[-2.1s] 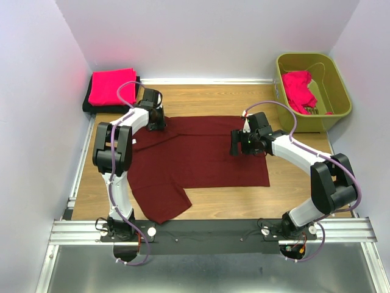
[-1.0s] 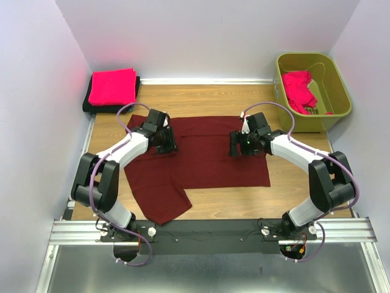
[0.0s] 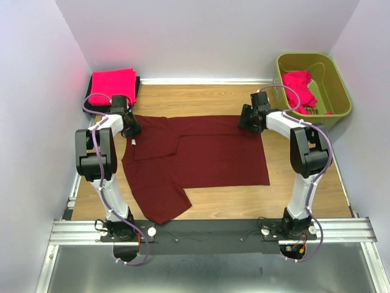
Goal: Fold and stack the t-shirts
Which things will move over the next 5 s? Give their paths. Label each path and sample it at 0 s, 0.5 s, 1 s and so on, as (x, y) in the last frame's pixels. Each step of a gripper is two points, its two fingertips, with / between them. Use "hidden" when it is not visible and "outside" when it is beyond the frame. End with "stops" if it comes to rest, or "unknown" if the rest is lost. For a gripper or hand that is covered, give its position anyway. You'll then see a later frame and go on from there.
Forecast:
maroon t-shirt: (188, 158) (191, 150) (194, 148) (194, 148) (194, 148) (195, 147) (200, 142) (204, 139) stops
robot's left gripper: (136, 133)/(139, 132) (137, 129)/(141, 127) (128, 128)/(137, 123) (144, 155)/(153, 152) (156, 124)/(164, 121) (163, 128)/(171, 127) (169, 120)/(177, 119) (170, 119)/(178, 118) (148, 154)/(160, 150) (150, 164)/(156, 162) (152, 163)/(152, 163)
robot's right gripper: (239, 126)/(251, 130) (244, 112)/(255, 116) (246, 109)/(260, 112) (248, 145)/(262, 147) (245, 146)/(259, 149) (246, 149)/(260, 151) (254, 148)/(269, 151) (259, 142)/(273, 146) (263, 144)/(278, 149) (264, 147)/(279, 153) (267, 147)/(283, 153)

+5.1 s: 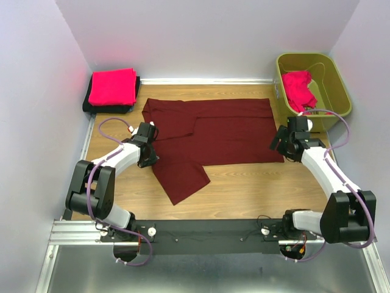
maroon t-shirt: (204, 139) (204, 139) (204, 139) (203, 140) (201, 150) (200, 157) (199, 152) (199, 145) stops
robot's left gripper: (152, 163)/(152, 163) (152, 164)/(152, 164) (152, 165)/(152, 165) (151, 166)/(151, 166) (146, 170)/(146, 170) (140, 176)/(140, 176) (139, 157)/(139, 157) (140, 149)/(140, 149) (141, 148)/(141, 148) (142, 145)/(142, 145) (140, 150)/(140, 150)
robot's right gripper: (273, 148)/(288, 155) (281, 157)/(291, 165) (278, 157)/(286, 164) (280, 158)/(281, 159) (281, 167)/(281, 167) (284, 172)/(284, 172) (284, 156)/(284, 156) (282, 145)/(282, 145) (276, 140)/(276, 140) (277, 139)/(277, 139) (274, 137)/(274, 137)

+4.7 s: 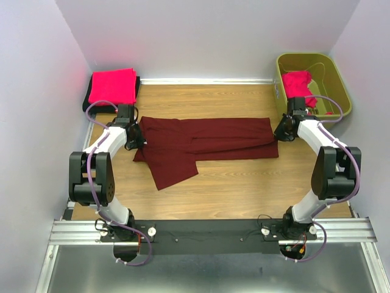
robot's left gripper: (142, 146)/(142, 146) (139, 150)/(139, 150) (132, 145)/(142, 141) (151, 176)/(161, 173) (159, 179)/(164, 177) (166, 152)/(166, 152) (173, 120)/(173, 120) (171, 115)/(171, 115) (165, 112)/(165, 112) (153, 118)/(161, 116) (142, 150)/(143, 150)
robot's right gripper: (276, 138)/(276, 138) (273, 136)/(274, 137) (262, 129)/(276, 135) (248, 146)/(265, 149) (246, 152)/(263, 155) (247, 153)/(264, 155) (247, 151)/(264, 154) (247, 151)/(264, 154) (248, 152)/(265, 155) (245, 146)/(262, 149) (225, 148)/(236, 148)

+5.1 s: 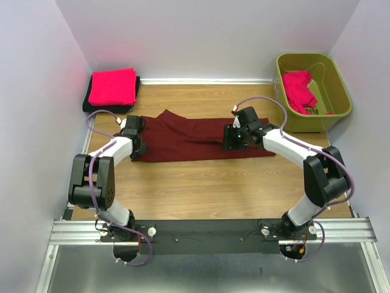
maroon t-shirt: (202, 139) (202, 139) (202, 139) (202, 139) (202, 139) (202, 139) (201, 142) (200, 145) stops
robot's left gripper: (140, 153)/(140, 153) (138, 152)/(139, 152) (138, 152)/(139, 152) (138, 152)/(139, 152) (138, 152)/(139, 152) (138, 152)/(138, 152) (134, 157)/(134, 156) (130, 151)/(132, 150) (130, 147)/(132, 146) (134, 151)/(136, 150) (134, 150)/(136, 149)
robot's right gripper: (222, 148)/(231, 148) (217, 148)/(224, 148) (249, 127)/(259, 130) (263, 140)/(274, 144) (266, 144)/(276, 149) (273, 156)/(275, 157) (279, 167)/(279, 167) (258, 149)/(274, 153) (226, 157)/(242, 150) (232, 151)/(248, 144) (245, 144)/(261, 136)

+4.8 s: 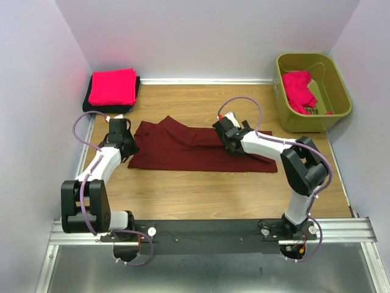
robot's left gripper: (134, 150)/(136, 149) (134, 150)/(136, 149) (134, 141)/(136, 141) (142, 145)/(144, 145) (146, 149)/(148, 148) (147, 149)/(149, 148) (146, 149)/(148, 149) (148, 116)/(151, 115) (160, 109)/(166, 109) (164, 113)/(170, 113) (165, 113)/(166, 113)
robot's right gripper: (238, 147)/(253, 139) (260, 138)/(276, 132) (226, 126)/(240, 125) (195, 129)/(201, 129) (191, 134)/(193, 135) (192, 128)/(192, 128) (196, 122)/(196, 122) (198, 122)/(203, 121) (197, 121)/(202, 121) (196, 123)/(201, 123) (194, 123)/(199, 123)

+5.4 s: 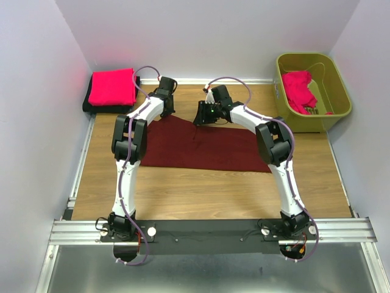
maroon t-shirt: (200, 146) (200, 146) (200, 146) (200, 147) (201, 147) (202, 148) (202, 148) (202, 147) (204, 149) (207, 156) (209, 161)
robot's left gripper: (166, 113)/(166, 113) (166, 113)/(166, 113) (165, 113)/(165, 113) (159, 112)/(159, 112) (156, 126)/(156, 126) (155, 136)/(155, 136) (149, 134)/(154, 133) (154, 142)/(158, 141) (159, 134)/(163, 133) (173, 120)/(178, 120) (169, 116)/(174, 116)
robot's right gripper: (193, 124)/(198, 124) (192, 124)/(197, 124) (194, 125)/(194, 125) (192, 126)/(192, 126) (193, 134)/(193, 134) (193, 139)/(193, 139) (192, 136)/(196, 133) (211, 139)/(217, 137) (230, 160)/(242, 159) (207, 197)/(219, 190) (213, 188)/(223, 182)

